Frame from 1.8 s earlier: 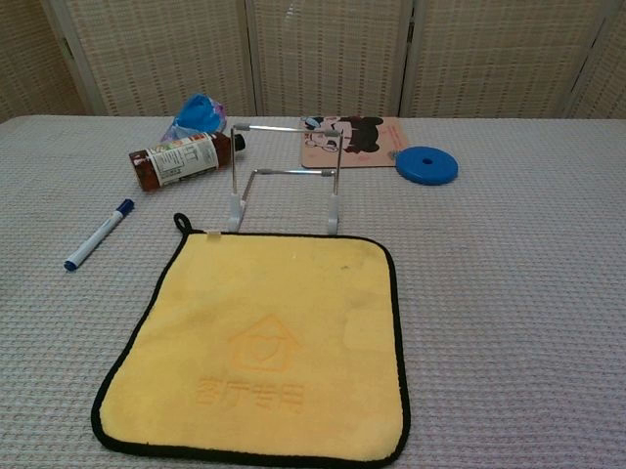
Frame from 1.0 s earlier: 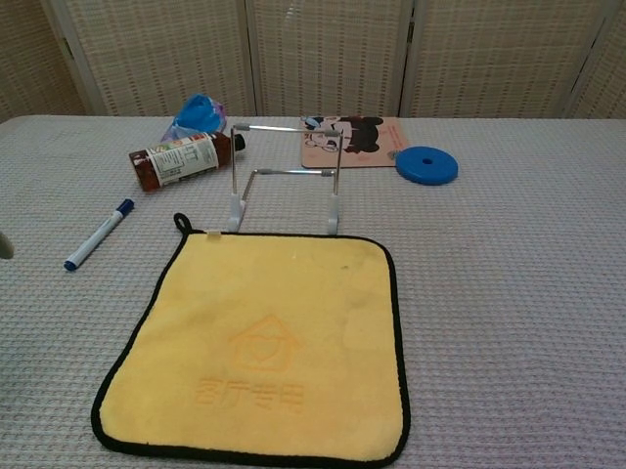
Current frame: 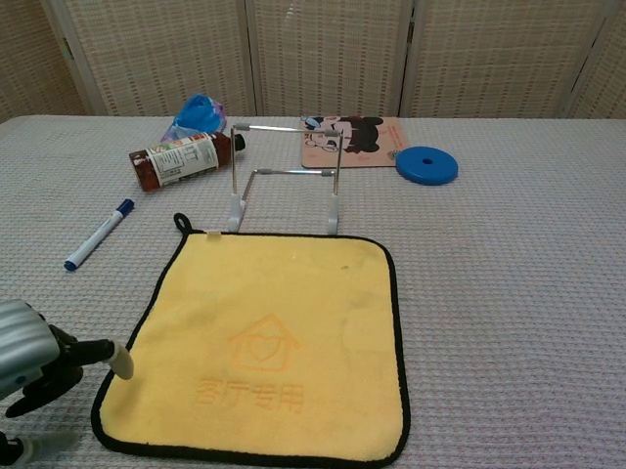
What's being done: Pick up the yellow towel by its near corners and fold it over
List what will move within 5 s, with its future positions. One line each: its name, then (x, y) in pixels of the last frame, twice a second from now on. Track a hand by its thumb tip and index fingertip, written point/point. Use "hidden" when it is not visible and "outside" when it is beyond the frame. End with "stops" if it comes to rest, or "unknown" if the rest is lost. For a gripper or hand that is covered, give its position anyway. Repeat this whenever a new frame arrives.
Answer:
yellow towel with dark grey back: (264, 348) (265, 347) (269, 345) (273, 340) (275, 338) (274, 338) (273, 339) (273, 340) (271, 341) (262, 331) (271, 226)
left robot hand: (70, 441)/(127, 375) (95, 440)/(148, 378) (115, 428)/(156, 375) (132, 399)/(155, 366) (140, 386)/(153, 363) (140, 388)/(150, 366) (139, 391)/(148, 368) (137, 395)/(147, 370) (133, 396)/(143, 371) (127, 375)/(135, 352) (153, 189)/(152, 157)
right robot hand: outside outside outside outside outside (563, 312)/(541, 251) (448, 406)/(397, 362) (405, 455)/(361, 416) (388, 456)/(354, 429) (360, 418)/(349, 403) (380, 230)/(375, 209)

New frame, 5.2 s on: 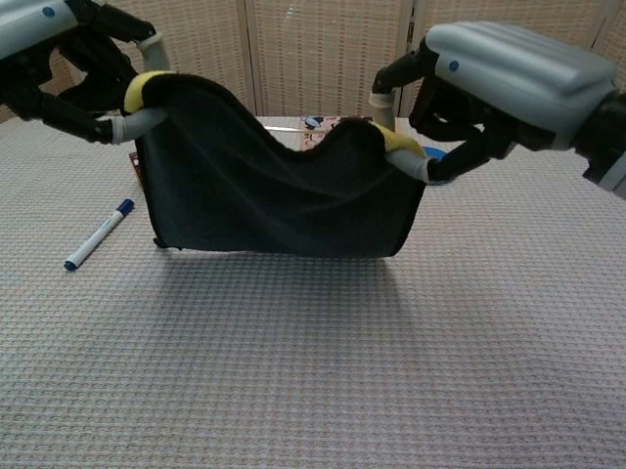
yellow towel with dark grey back: (275, 184) (291, 139) (293, 122) (281, 112) (272, 115) (279, 126) (275, 165) (274, 174) stops
left robot hand: (163, 114)/(159, 79) (198, 28)/(191, 0) (205, 23)/(199, 0) (196, 16)/(191, 0) (192, 24)/(188, 2) (204, 40)/(197, 13) (212, 71)/(204, 8) (158, 80)/(147, 9) (84, 98)/(72, 23) outside outside
right robot hand: (388, 155)/(385, 132) (397, 65)/(397, 41) (390, 52)/(390, 31) (384, 48)/(383, 29) (366, 55)/(364, 36) (371, 67)/(366, 43) (380, 75)/(363, 9) (416, 82)/(392, 5) (519, 110)/(487, 29) (624, 122)/(617, 35) outside

